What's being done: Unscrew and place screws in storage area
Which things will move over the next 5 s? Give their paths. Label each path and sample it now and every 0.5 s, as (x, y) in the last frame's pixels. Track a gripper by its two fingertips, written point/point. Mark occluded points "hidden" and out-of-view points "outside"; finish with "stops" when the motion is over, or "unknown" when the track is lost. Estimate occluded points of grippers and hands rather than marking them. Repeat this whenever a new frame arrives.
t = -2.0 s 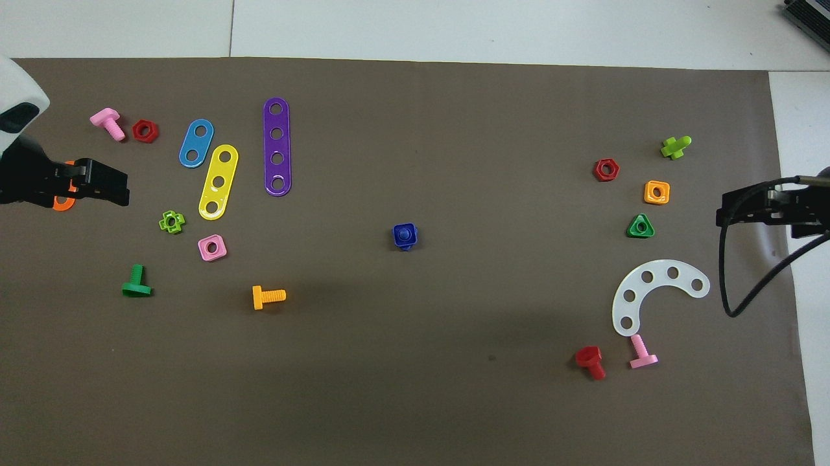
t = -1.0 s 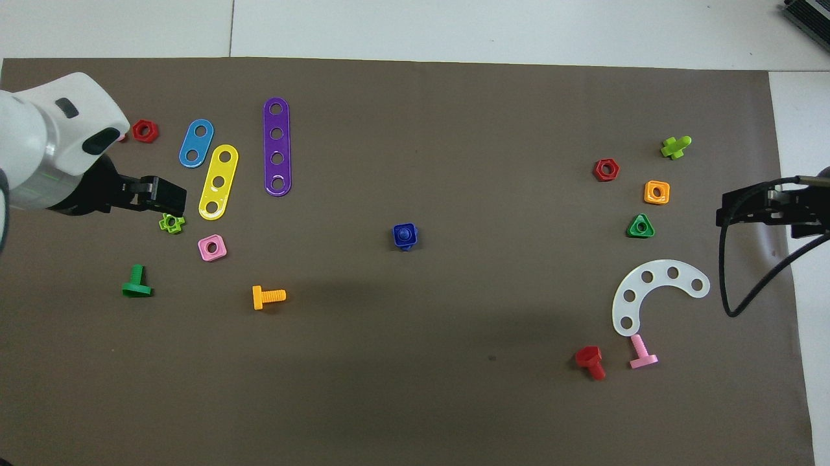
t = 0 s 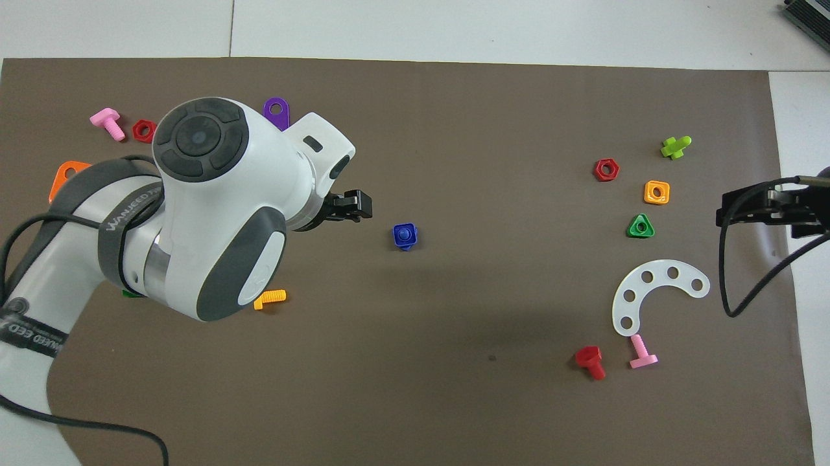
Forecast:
robot's left gripper: (353, 212)/(296, 217) (403, 223)/(353, 229) (422, 216)/(377, 223) (420, 214)/(378, 220) (420, 222)/(379, 226) (422, 227)/(383, 229) (420, 230)/(382, 231) stops

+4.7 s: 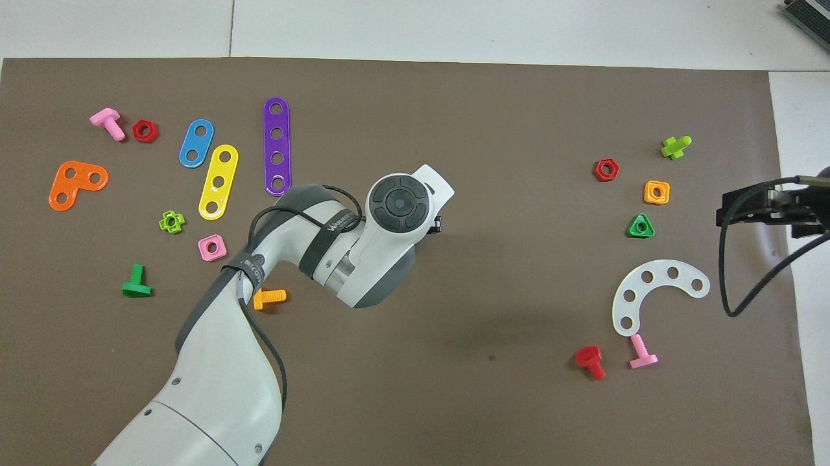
blue square nut: hidden hidden hidden hidden hidden hidden hidden hidden (366, 204) (298, 196) (266, 210)
robot's left gripper: (415, 226)/(385, 227) (414, 226)/(387, 227) (412, 226)/(389, 227) (412, 226)/(389, 226) (412, 226)/(389, 226) (410, 225)/(387, 226) (410, 223)/(387, 224) (412, 216)/(389, 218) (376, 194)/(352, 196) (302, 179)/(279, 178) (273, 204)/(250, 200)
robot's right gripper: (794, 228)/(723, 218) (794, 228)/(723, 218) (794, 228)/(723, 218) (794, 228)/(723, 218) (794, 228)/(723, 218) (794, 228)/(723, 218) (794, 228)/(723, 218) (795, 228)/(723, 218) (773, 222)/(702, 214) (640, 198)/(579, 194) (465, 211)/(414, 204)

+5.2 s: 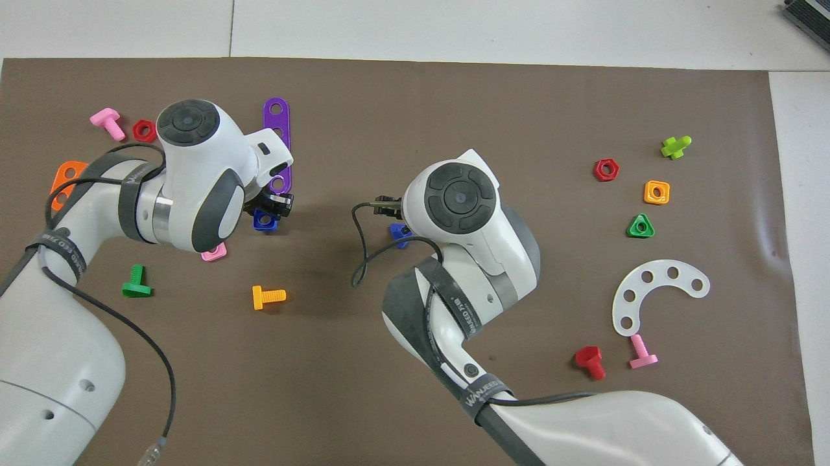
blue triangle-head screw: (402, 236) hidden hidden hidden hidden (497, 203) (547, 213) (601, 231) (600, 240) stops
robot's left gripper: (276, 212)/(253, 208) (281, 212)/(242, 205) (237, 194)/(186, 190) (159, 201)/(102, 199) (129, 216)/(64, 216) (120, 227)/(52, 227) (120, 228)/(52, 227) (120, 228)/(52, 228) (121, 229)/(53, 228) (120, 225)/(51, 225) (111, 215)/(41, 215)
robot's right gripper: (444, 216)/(395, 210) (425, 226)/(385, 223) (410, 237)/(387, 236) (412, 235)/(393, 234) (407, 235)/(398, 235) (439, 217)/(429, 216) (575, 208)/(564, 207) (606, 229)/(597, 229) (616, 236)/(603, 235) (669, 207)/(619, 200) (758, 209)/(696, 196)

